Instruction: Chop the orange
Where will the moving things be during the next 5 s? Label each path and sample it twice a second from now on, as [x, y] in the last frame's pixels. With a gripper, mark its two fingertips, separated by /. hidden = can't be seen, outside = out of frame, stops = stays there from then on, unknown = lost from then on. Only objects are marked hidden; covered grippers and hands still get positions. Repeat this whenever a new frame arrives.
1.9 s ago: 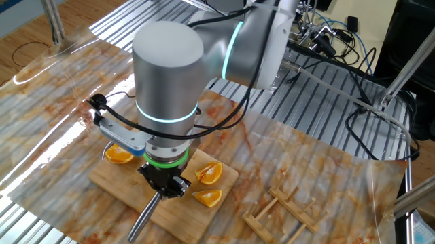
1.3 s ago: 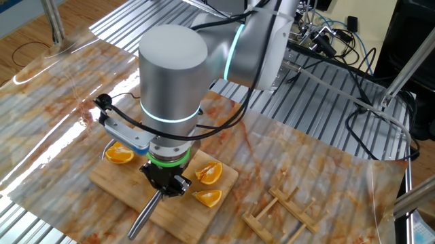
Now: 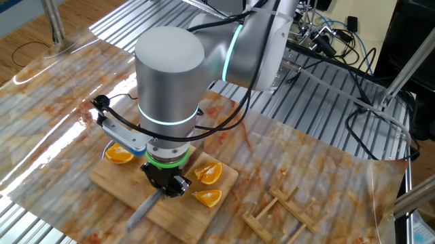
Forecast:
steel knife: [167, 186] [168, 186] [169, 186] [169, 186] [169, 185] [171, 183] [176, 178] [183, 172] [189, 168] [194, 166] [199, 164]
gripper: [166, 195]/[165, 195] [170, 197]/[164, 193] [171, 196]/[165, 192] [169, 194]/[168, 194] [169, 194]/[168, 194] [169, 193]/[169, 193] [172, 190]/[172, 190] [178, 183]/[178, 183] [188, 177]/[187, 177] [194, 174]/[193, 174] [198, 172]/[198, 171]

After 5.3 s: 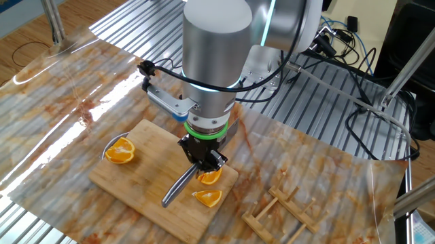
steel knife: [202, 163] [204, 164] [207, 166] [207, 166] [207, 168] [208, 167] [209, 166] stops
gripper: [201, 171]/[201, 171] [204, 171]/[204, 171] [207, 173]/[207, 173] [207, 175]/[207, 175] [207, 176]/[207, 176] [208, 176]/[208, 176] [208, 176]/[208, 176] stops

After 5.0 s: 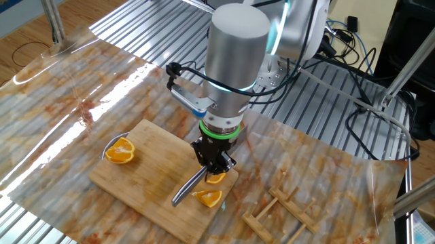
steel knife: [211, 165] [211, 165] [203, 175] [192, 181] [188, 182] [191, 177] [196, 173] [201, 169] [207, 166] stops
orange wedge: [213, 172] [213, 173] [208, 178] [204, 178] [200, 179] [201, 178] [202, 178] [203, 177] stops
gripper: [211, 174]/[210, 174] [209, 176]/[209, 176] [201, 186]/[201, 185] [188, 193]/[188, 192] [184, 193]/[184, 193] [188, 188]/[188, 188] [194, 183]/[194, 183] [200, 177]/[200, 177] [206, 174]/[206, 174] stops

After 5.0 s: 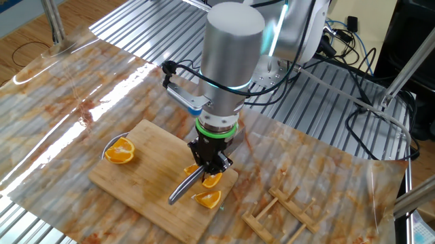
steel knife: [207, 166] [203, 167] [198, 168] [196, 170] [201, 170] [205, 171] [210, 171] [217, 171] [217, 173] [217, 175] [210, 175]
gripper: [207, 175]/[207, 175] [203, 175]/[202, 175] [198, 175]/[198, 174] [192, 178]/[192, 178] [191, 182]/[191, 182] [201, 180]/[201, 180] [209, 179]/[209, 179] [215, 179]/[215, 179] [218, 179]/[218, 179] [218, 180]/[218, 180] [215, 180]/[214, 179]

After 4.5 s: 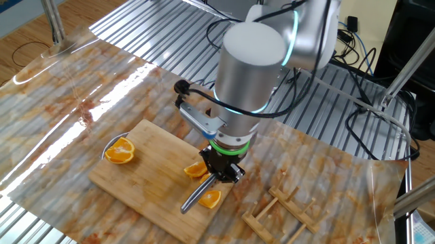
steel knife: [217, 175] [210, 175] [204, 174] [197, 174] [193, 170] [191, 166] [191, 165] [193, 169] [196, 175] [199, 181] [200, 182]
orange wedge: [203, 174] [199, 172] [195, 171] [191, 169] [188, 167] stops
gripper: [218, 180]/[218, 180] [214, 180]/[214, 179] [206, 178]/[206, 178] [199, 179]/[198, 179] [193, 177]/[192, 176] [191, 173]/[190, 173] [190, 173]/[190, 173] [193, 180]/[193, 179] [194, 183]/[194, 183] [198, 188]/[198, 187] [199, 192]/[199, 192]

